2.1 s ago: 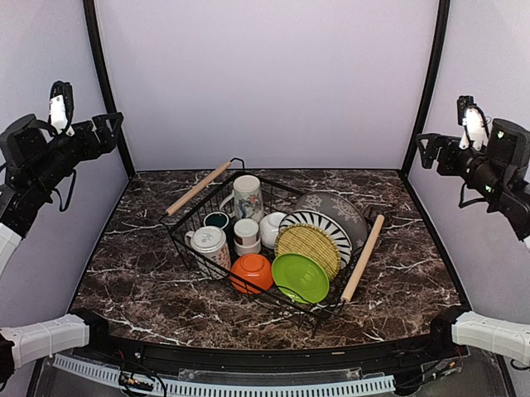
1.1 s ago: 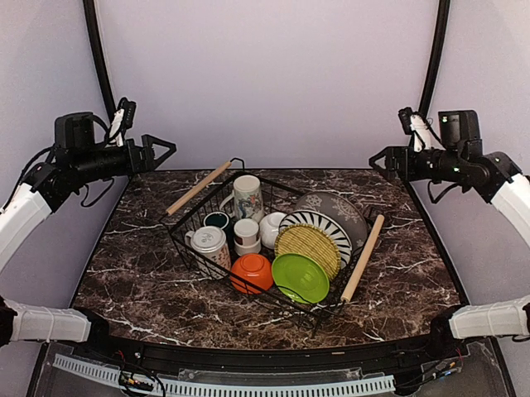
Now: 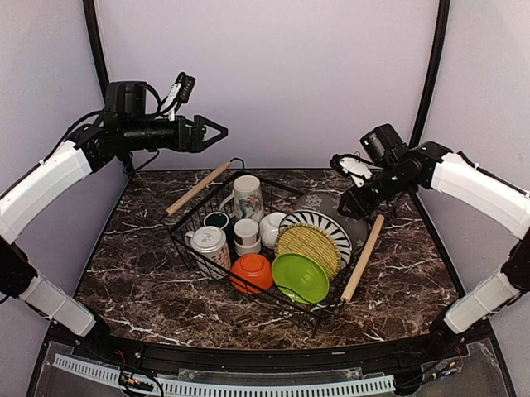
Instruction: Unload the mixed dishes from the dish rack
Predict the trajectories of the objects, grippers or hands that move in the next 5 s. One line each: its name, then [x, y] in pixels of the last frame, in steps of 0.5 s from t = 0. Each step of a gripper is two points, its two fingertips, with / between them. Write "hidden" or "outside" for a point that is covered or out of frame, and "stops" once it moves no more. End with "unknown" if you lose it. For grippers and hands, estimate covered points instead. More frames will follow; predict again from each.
gray reindeer plate: [330, 225] [330, 225] [330, 225] [330, 216] [333, 190] [359, 154] [394, 133] [394, 164] [389, 198] [389, 205] [391, 211]
robot's left gripper: [206, 130]/[227, 133] [190, 147]/[215, 155] stops
robot's right gripper: [339, 212]/[352, 202] [335, 219]/[342, 211] [337, 214]/[339, 211] [337, 206]/[340, 203] [344, 183]/[347, 180] [363, 145]/[367, 144] [408, 132]/[412, 133] [428, 159]/[429, 162] [403, 205]/[404, 209] [402, 210]/[403, 213] [403, 213]/[412, 228]

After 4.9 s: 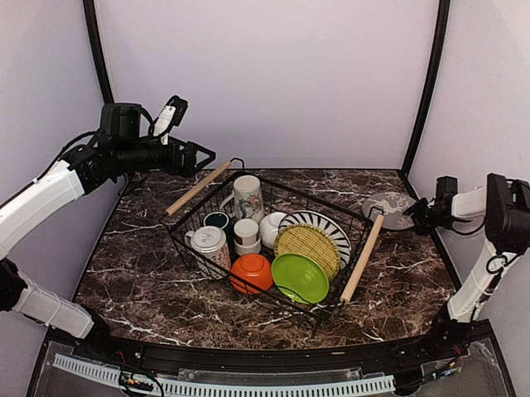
black and white striped plate: [315, 242] [315, 242] [315, 242] [315, 242] [315, 242] [315, 242] [315, 242] [316, 239] [317, 235] [321, 207] [349, 162]
robot's left gripper: [190, 148]/[215, 156] [192, 150]/[216, 158] [195, 152]/[219, 160] stops
robot's right gripper: [404, 212]/[410, 225] [410, 215]/[428, 233] [403, 176]/[426, 186] [351, 173]/[370, 165] [314, 226]/[332, 206] [321, 223]/[331, 211] [318, 229]/[322, 223] [320, 225]/[322, 222] [318, 224]/[320, 221] [322, 196]/[325, 191] [359, 144]/[364, 141]

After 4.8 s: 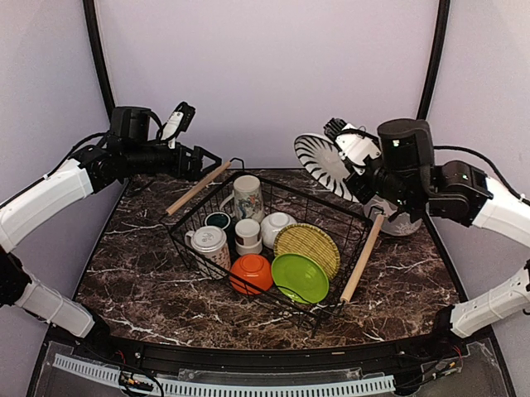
black and white striped plate: [330, 168] [389, 148] [422, 168] [411, 199] [401, 208] [398, 211] [396, 212] stops
robot's right gripper: [344, 160]/[347, 156] [407, 140]/[411, 140] [443, 166]/[445, 169] [426, 212]/[427, 216] [417, 212]/[417, 215] [413, 215]/[414, 218] [409, 214]/[410, 221] [405, 211]/[414, 229] [402, 215]/[418, 238] [405, 177]/[426, 190] [346, 174]/[365, 170]

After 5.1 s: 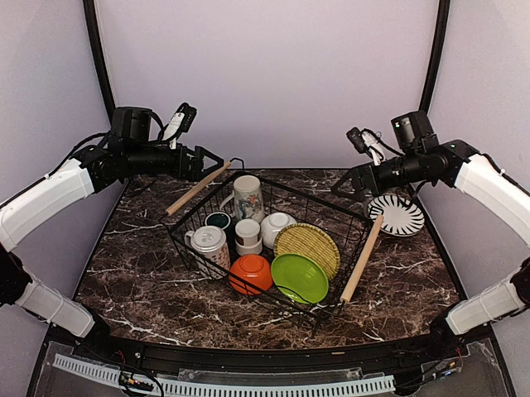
yellow woven plate: [307, 253] [307, 253] [307, 253] [308, 249] [316, 214] [342, 173] [397, 143] [414, 176] [404, 202] [396, 207] [393, 209]
robot's right gripper: [332, 191]/[352, 184] [313, 246]/[329, 233] [314, 250]/[321, 244] [319, 240]/[320, 239] [322, 221]/[323, 220] [350, 171]/[352, 170] [415, 144]/[417, 145] [427, 186]/[428, 187] [415, 207]/[416, 208] [407, 214]/[408, 215] [400, 213]/[405, 224]

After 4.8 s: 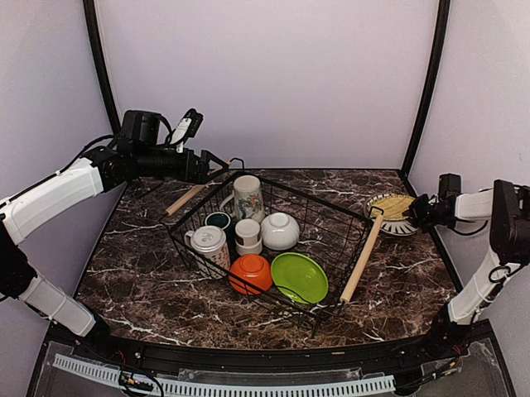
green plate: [300, 278] [300, 278] [300, 278] [300, 278] [300, 278] [300, 278] [300, 278] [300, 276] [301, 254] [305, 209] [369, 155]
robot's right gripper: [403, 212]/[404, 216] [402, 211]/[412, 228] [411, 183]/[431, 202] [374, 162]/[393, 164] [317, 219]/[335, 206] [299, 274]/[316, 254] [300, 280]/[310, 266] [304, 271]/[306, 268] [304, 250]/[306, 248] [308, 214]/[310, 212] [367, 152]/[370, 152]

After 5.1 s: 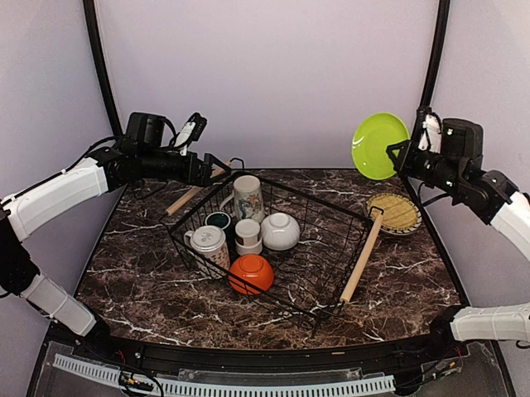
green plate: [381, 146] [410, 174] [397, 205] [393, 204] [392, 204] [394, 210] stops
robot's left gripper: [208, 168]/[230, 172] [208, 168]/[230, 172] [208, 168]/[230, 173] [210, 169]/[232, 174] [211, 170]/[233, 175] [211, 171]/[233, 175] [213, 172]/[235, 176] [224, 178]/[246, 187] [227, 180]/[254, 194] [226, 178]/[256, 188] [230, 184]/[260, 193]
robot's right gripper: [388, 149]/[391, 150] [417, 179]/[419, 181] [403, 208]/[404, 211] [398, 207]/[399, 210] [397, 201]/[401, 211] [398, 206]/[410, 222] [403, 206]/[423, 224] [396, 208]/[419, 221] [390, 210]/[416, 217] [393, 202]/[420, 208] [393, 197]/[419, 203]

